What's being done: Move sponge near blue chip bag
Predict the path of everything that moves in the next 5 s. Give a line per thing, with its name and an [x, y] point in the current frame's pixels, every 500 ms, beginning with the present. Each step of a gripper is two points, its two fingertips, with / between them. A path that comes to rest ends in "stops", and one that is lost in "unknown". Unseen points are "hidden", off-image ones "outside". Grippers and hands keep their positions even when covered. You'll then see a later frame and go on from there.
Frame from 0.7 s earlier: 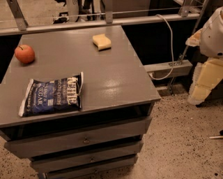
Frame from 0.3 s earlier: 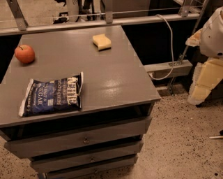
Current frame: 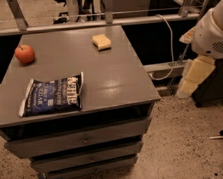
robot gripper: [181, 95]/[180, 40] [160, 85]/[166, 35] [141, 77]/[151, 34] [129, 73]/[140, 35] [126, 73]/[138, 36] [116, 64]/[132, 33] [108, 50]/[128, 26] [103, 45]/[123, 26] [100, 45]/[120, 27] [99, 49]/[118, 31] [100, 48]/[112, 35]

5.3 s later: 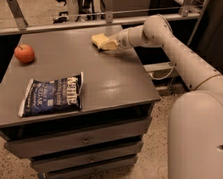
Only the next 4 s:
yellow sponge: [101, 42] [102, 42] [102, 49] [101, 61] [99, 66] [97, 68] stops
robot gripper: [101, 47]/[106, 38] [104, 48]/[108, 39] [106, 55]/[108, 46] [108, 67]/[108, 55] [108, 73]/[106, 57] [106, 76]/[103, 57] [111, 86]/[104, 47] [119, 84]/[112, 43] [134, 74]/[137, 36]

